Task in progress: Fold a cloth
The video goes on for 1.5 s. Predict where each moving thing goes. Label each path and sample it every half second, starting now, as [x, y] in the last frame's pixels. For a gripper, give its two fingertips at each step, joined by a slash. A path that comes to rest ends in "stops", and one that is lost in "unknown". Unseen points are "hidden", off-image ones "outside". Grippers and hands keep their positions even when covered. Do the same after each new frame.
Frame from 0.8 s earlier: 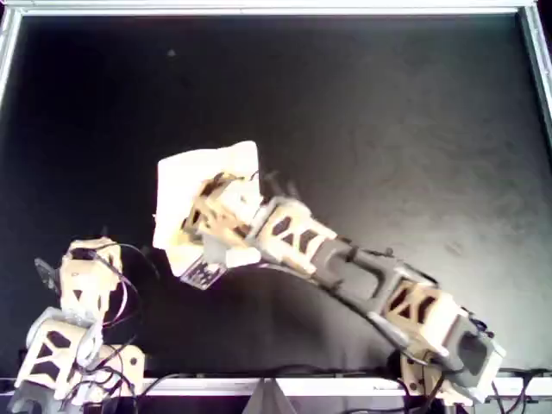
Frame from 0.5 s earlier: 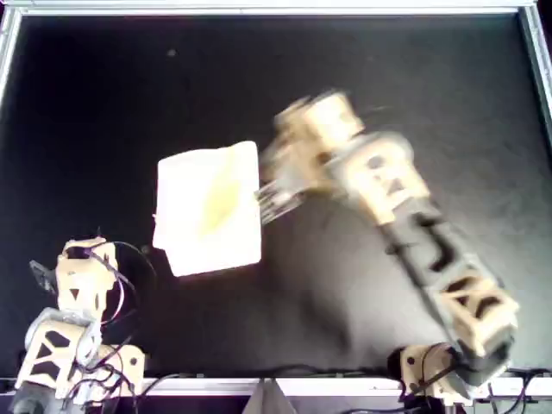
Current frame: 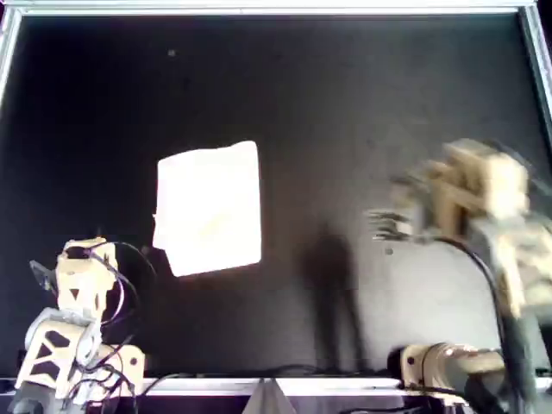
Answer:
left gripper: [101, 229]/[97, 229] [116, 244]/[112, 243] [107, 246]/[102, 245] [97, 247]/[93, 246]
right gripper: [398, 182]/[401, 178] [424, 217]/[427, 213] [423, 225]/[425, 221] [421, 232]/[424, 228]

